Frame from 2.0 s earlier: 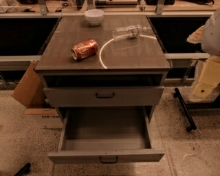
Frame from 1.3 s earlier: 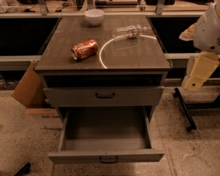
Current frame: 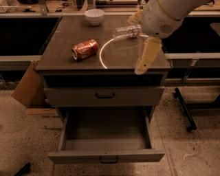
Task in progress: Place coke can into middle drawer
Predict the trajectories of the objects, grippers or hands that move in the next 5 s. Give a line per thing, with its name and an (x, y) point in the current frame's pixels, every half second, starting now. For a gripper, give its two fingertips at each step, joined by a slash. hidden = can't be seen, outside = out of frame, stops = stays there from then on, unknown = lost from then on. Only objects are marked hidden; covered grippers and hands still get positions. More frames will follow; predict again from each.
robot gripper: (139, 73)/(129, 22) (129, 70)/(118, 21) (122, 68)/(111, 21) (117, 64)/(105, 21) (111, 58)/(97, 18) (107, 56)/(92, 17) (107, 56)/(90, 18) (103, 56)/(86, 19) (98, 56)/(81, 22) (96, 58)/(81, 28) (94, 59)/(81, 34)

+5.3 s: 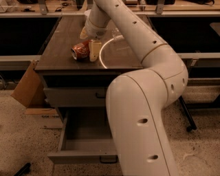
red coke can: (85, 49) (84, 50) (85, 49) (87, 47) (90, 50) (90, 51) (92, 59) (95, 69) (98, 79) (98, 90) (98, 103)
robot gripper: (93, 61)/(81, 37) (90, 57)/(83, 42) (91, 55)/(85, 42) (94, 54)/(88, 40) (98, 57)/(91, 42) (98, 59)/(91, 43) (100, 66)/(94, 50) (103, 77)/(97, 61) (106, 87)/(101, 71) (104, 98)/(100, 82) (103, 111)/(100, 95)

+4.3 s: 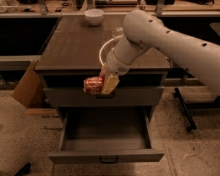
red coke can: (98, 85) (98, 98) (99, 108) (99, 115) (100, 122) (100, 130) (100, 133) (101, 133) (102, 132) (105, 130) (107, 129)
robot gripper: (104, 93)/(100, 78) (103, 106)/(100, 91) (103, 115)/(101, 100) (103, 123)/(102, 108) (102, 130)/(102, 115) (102, 138)/(103, 124) (102, 140)/(103, 127) (102, 140)/(104, 127) (103, 139)/(106, 127) (105, 137)/(108, 125) (107, 136)/(110, 124)

